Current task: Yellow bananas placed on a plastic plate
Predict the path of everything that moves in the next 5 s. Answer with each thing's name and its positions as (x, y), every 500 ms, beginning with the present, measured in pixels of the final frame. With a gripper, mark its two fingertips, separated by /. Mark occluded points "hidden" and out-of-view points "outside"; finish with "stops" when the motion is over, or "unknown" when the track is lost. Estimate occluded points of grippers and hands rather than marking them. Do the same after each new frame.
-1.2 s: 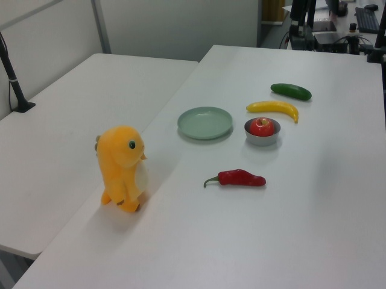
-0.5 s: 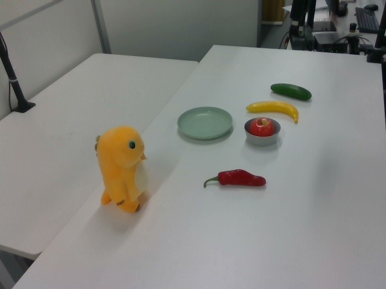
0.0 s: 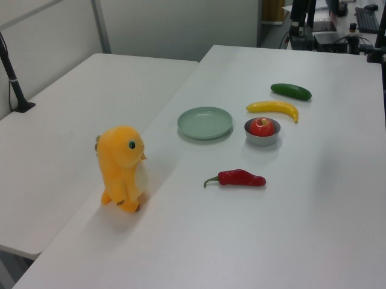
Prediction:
yellow banana: (275, 108) (275, 108) (275, 108) (275, 108) (275, 108) (275, 108) (275, 108) (275, 108) (274, 104) (272, 90) (259, 78)
gripper: (300, 27)/(294, 35) (301, 29)/(297, 38) (298, 35)/(293, 43) (286, 48)/(279, 57) (285, 72)/(278, 83) (285, 85)/(279, 97) (283, 94)/(276, 105) (282, 103)/(279, 109) (282, 104)/(279, 108) (281, 89)/(278, 93) (272, 72)/(267, 75)

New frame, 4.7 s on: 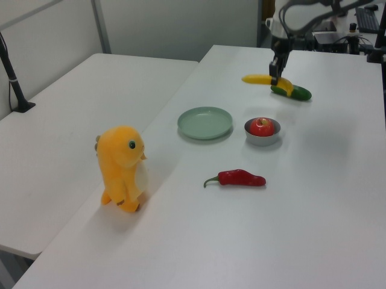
yellow banana: (270, 82) (252, 76) (232, 88) (215, 101) (211, 111) (209, 117) stops
gripper: (278, 81)/(275, 84) (263, 75)/(257, 77) (242, 91)/(235, 92) (224, 104)/(217, 105) (219, 115)/(212, 116) (225, 114)/(207, 116) (226, 103)/(205, 105) (263, 64)/(240, 68) (305, 32)/(282, 38) (321, 30)/(307, 37) (296, 28)/(294, 37)

